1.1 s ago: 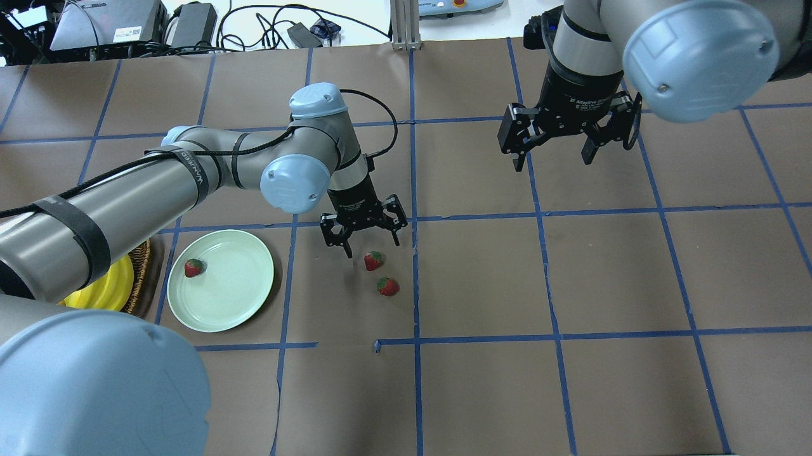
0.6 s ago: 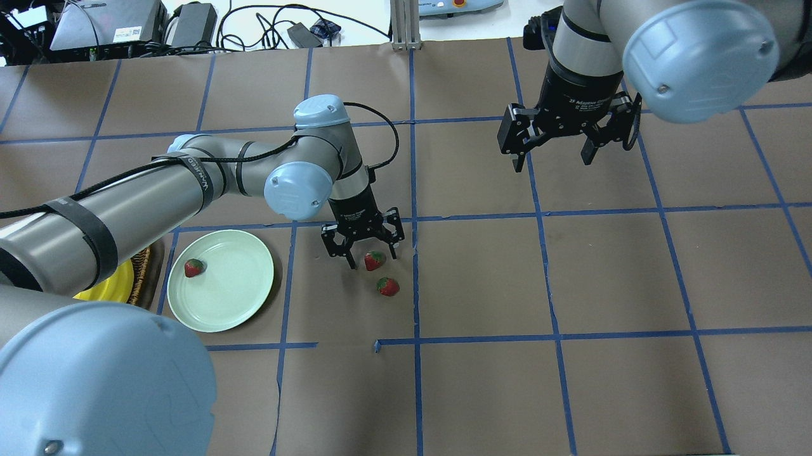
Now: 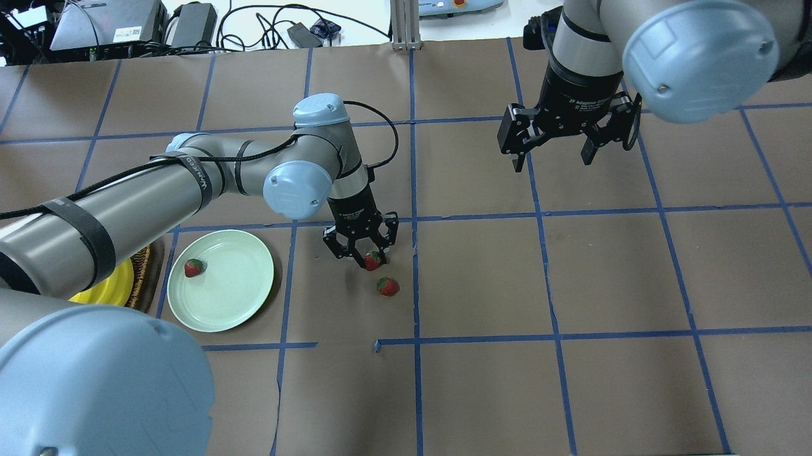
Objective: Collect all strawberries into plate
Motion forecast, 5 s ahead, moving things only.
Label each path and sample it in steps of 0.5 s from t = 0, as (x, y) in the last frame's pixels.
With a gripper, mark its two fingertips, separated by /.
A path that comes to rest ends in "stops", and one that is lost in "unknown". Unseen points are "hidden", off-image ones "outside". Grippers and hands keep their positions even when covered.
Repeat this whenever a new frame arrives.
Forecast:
red strawberry: (373, 261) (329, 231) (220, 234) (207, 254) (217, 254) stops
red strawberry: (387, 286) (387, 286) (387, 286) (387, 286) (387, 286) (387, 286) (387, 286) (387, 286) (384, 285) (343, 277) (287, 266)
robot's left gripper: (357, 258)/(373, 255) (303, 228)/(320, 227) (214, 236)/(231, 239) (197, 253)/(215, 257) (211, 238)/(256, 244) (303, 254)/(350, 247) (356, 283)/(402, 269) (368, 296)/(411, 283) (375, 297)/(404, 288) (364, 274)/(381, 271) (295, 245)/(313, 244)

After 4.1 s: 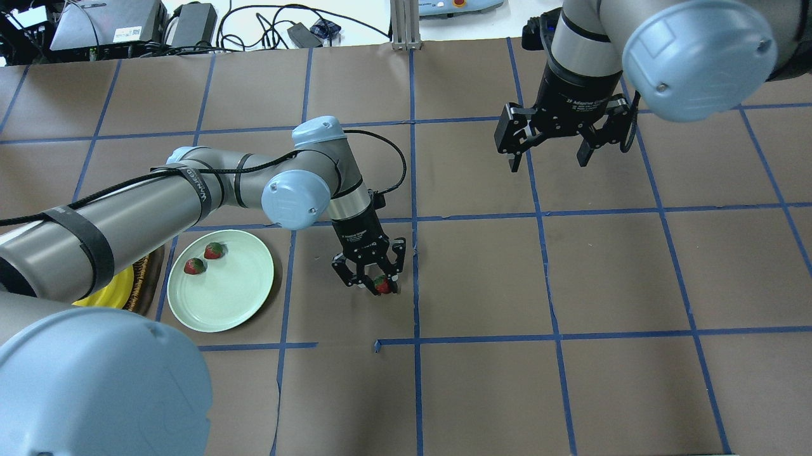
red strawberry: (383, 285) (327, 274) (271, 263) (215, 252) (216, 301) (219, 315) (224, 313) stops
robot's left gripper: (376, 294)/(396, 289) (351, 263)/(368, 261) (266, 245)/(283, 246) (205, 263)/(222, 266) (193, 259)/(231, 267) (190, 235)/(237, 243) (185, 197)/(234, 203) (181, 170)/(234, 168) (201, 164)/(262, 160) (218, 170)/(284, 168) (215, 174)/(280, 172)
robot's right gripper: (516, 166)/(578, 162) (520, 165)/(583, 159) (520, 165)/(582, 159) (517, 165)/(580, 160) (516, 166)/(578, 161) (515, 167)/(578, 161) (515, 168)/(577, 163) (517, 166)/(579, 161) (520, 164)/(583, 158) (519, 161)/(582, 155) (520, 150)/(585, 145)

